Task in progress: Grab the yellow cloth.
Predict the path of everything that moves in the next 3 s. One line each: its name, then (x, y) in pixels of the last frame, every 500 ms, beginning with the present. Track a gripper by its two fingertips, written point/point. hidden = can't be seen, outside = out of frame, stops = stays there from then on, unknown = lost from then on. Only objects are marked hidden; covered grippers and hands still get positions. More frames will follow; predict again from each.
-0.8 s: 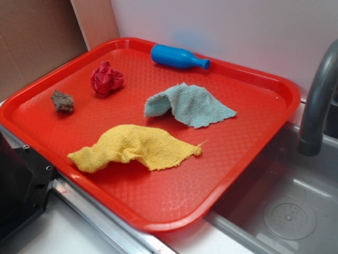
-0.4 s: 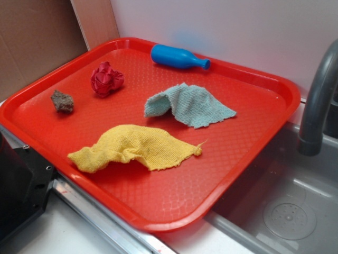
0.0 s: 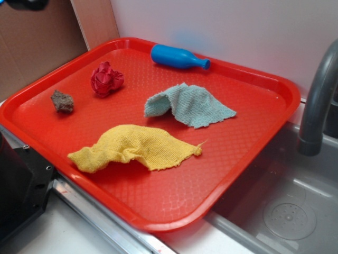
yellow cloth: (134, 148) (134, 148) (135, 149) (135, 149) (134, 148) (131, 135) (126, 75)
black robot gripper: outside outside (89, 120)/(118, 126) (108, 157)/(134, 170) (109, 160)/(124, 168) (110, 144)/(118, 149) (99, 67)/(108, 71)

